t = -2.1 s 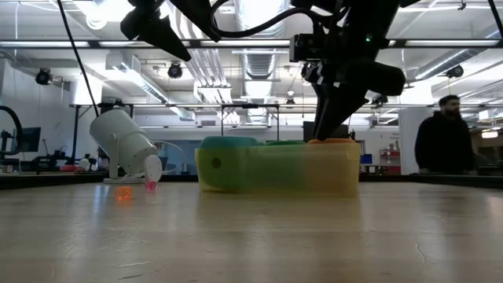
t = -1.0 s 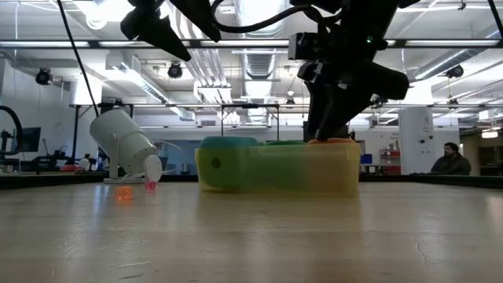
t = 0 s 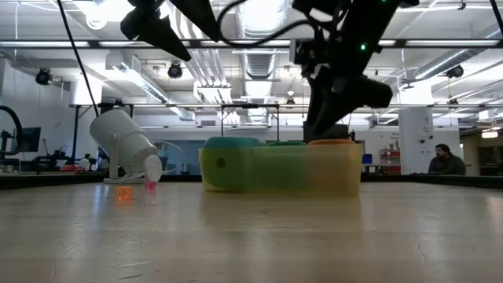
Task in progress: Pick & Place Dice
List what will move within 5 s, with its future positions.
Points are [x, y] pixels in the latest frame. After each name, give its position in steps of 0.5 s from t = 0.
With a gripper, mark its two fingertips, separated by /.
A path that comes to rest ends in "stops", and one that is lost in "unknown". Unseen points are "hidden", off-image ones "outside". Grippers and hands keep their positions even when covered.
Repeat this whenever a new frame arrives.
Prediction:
robot's left gripper: [191, 60]/[219, 40] [189, 61]/[216, 43] [177, 71]/[200, 54] [140, 103]/[173, 98] [144, 161]/[181, 153] [132, 179]/[169, 174] [141, 178]/[177, 171] [136, 188]/[173, 191] [137, 189]/[175, 191] [141, 190]/[173, 191] [146, 191]/[163, 191]
robot's right gripper: [317, 133]/[311, 125] [335, 110]/[326, 103] [366, 86]/[351, 82] [383, 61]/[367, 60] [380, 51]/[365, 52] [378, 49]/[363, 50] [377, 48]/[362, 48] [374, 45]/[359, 45] stops

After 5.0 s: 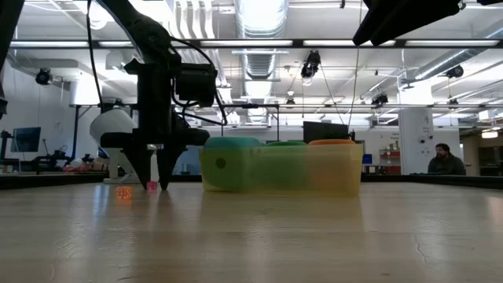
pink translucent die: [152, 186] [153, 186] [163, 149] [227, 82] [248, 112] [261, 98] [266, 104] [269, 119] [269, 121] [271, 119] [273, 116]
robot's left gripper: [146, 191]/[163, 191] [151, 190]/[156, 191] [161, 157]/[166, 157] [229, 84]/[232, 81] [251, 114]/[254, 112] [264, 100]/[267, 97] [272, 109]/[274, 106] [273, 122]/[277, 119] [272, 125]/[280, 117] [273, 123]/[280, 118] [277, 118]/[284, 112]
robot's right gripper: [373, 43]/[358, 43] [373, 42]/[357, 43] [373, 42]/[357, 43] [373, 42]/[357, 43] [373, 43]/[357, 43] [372, 42]/[357, 43] [372, 42]/[357, 42] [371, 41]/[356, 41] [370, 39]/[355, 40] [334, 79]/[322, 69] [316, 97]/[305, 86]

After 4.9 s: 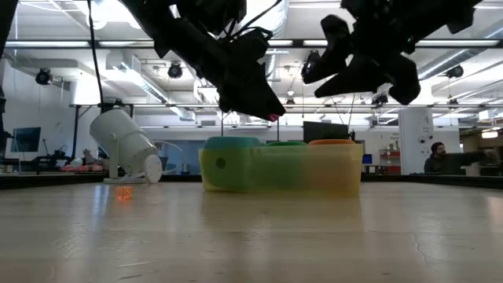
pink translucent die: [273, 116] [279, 111] [278, 111] [269, 187] stops
robot's left gripper: [277, 118]/[284, 112] [284, 110]/[290, 104] [282, 112]/[288, 106] [282, 111]/[288, 105] [227, 107]/[221, 104] [155, 142]/[141, 139] [134, 180]/[117, 182] [129, 196]/[110, 202] [133, 200]/[114, 206] [125, 203]/[119, 205] [147, 180]/[143, 181]
robot's right gripper: [316, 94]/[306, 82] [303, 110]/[291, 97] [292, 113]/[282, 99] [296, 112]/[285, 99] [346, 73]/[330, 64] [373, 36]/[352, 30] stops

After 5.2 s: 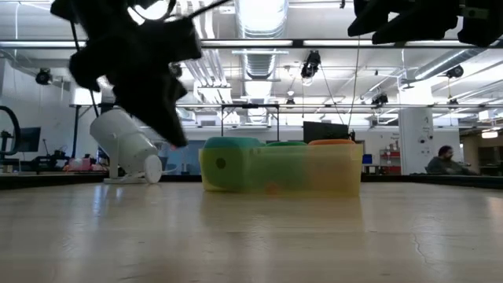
pink translucent die: [272, 187] [272, 187] [272, 187] [272, 187] [272, 187] [272, 187] [272, 187] [272, 187] [267, 187] [260, 187] [259, 187]
orange translucent die: hidden [247, 104] [260, 106] [274, 117] [284, 129] [283, 129] [284, 128] [286, 127] [282, 151] [278, 181] [277, 187]
robot's left gripper: [177, 152]/[174, 152] [249, 101]/[250, 100] [265, 118]/[267, 117] [278, 107]/[280, 105] [290, 128]/[293, 127] [287, 130]/[296, 127] [288, 129]/[296, 126] [290, 127]/[299, 123] [292, 126]/[299, 123] [284, 126]/[289, 125] [225, 110]/[223, 104]
robot's right gripper: [373, 40]/[352, 34] [375, 57]/[354, 48] [373, 54]/[353, 46] [370, 50]/[350, 41] [370, 48]/[350, 40] [362, 75]/[345, 65] [341, 110]/[330, 97] [309, 132]/[298, 116] [296, 143]/[286, 127] [309, 118]/[299, 104] [356, 88]/[341, 77]

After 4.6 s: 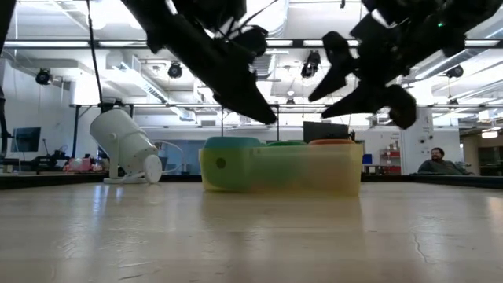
dark die: hidden hidden hidden hidden hidden hidden hidden hidden hidden [255, 81] [275, 95]
robot's left gripper: [275, 124]/[279, 123] [207, 113]/[203, 105] [70, 123]/[54, 103] outside outside outside outside outside [107, 106]/[106, 100] [241, 72]/[242, 66] [281, 102]/[283, 97]
robot's right gripper: [320, 115]/[309, 102] [364, 78]/[348, 68] [382, 39]/[364, 31] [392, 31]/[370, 26] [392, 31]/[370, 26] [392, 31]/[370, 26] [390, 28]/[369, 23] [390, 28]/[368, 22] [377, 44]/[359, 35] [357, 76]/[342, 62] [323, 91]/[311, 75]

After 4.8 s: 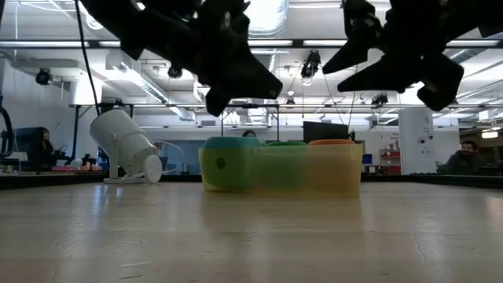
dark die: [273, 92] [277, 99] [280, 103] hidden hidden hidden hidden hidden hidden hidden hidden
robot's left gripper: [276, 90]/[277, 84] [283, 103]/[285, 99] [286, 109]/[288, 105] [289, 112]/[292, 107] [285, 117]/[291, 109] [240, 110]/[241, 102] [150, 57]/[136, 40] outside outside outside outside
robot's right gripper: [338, 86]/[325, 72] [304, 109]/[296, 93] [301, 110]/[292, 93] [301, 112]/[293, 95] [299, 113]/[290, 97] [317, 82]/[307, 68] [351, 52]/[336, 44] [380, 31]/[357, 32] [380, 30]/[357, 32] [378, 29]/[356, 31] [375, 22]/[354, 26]

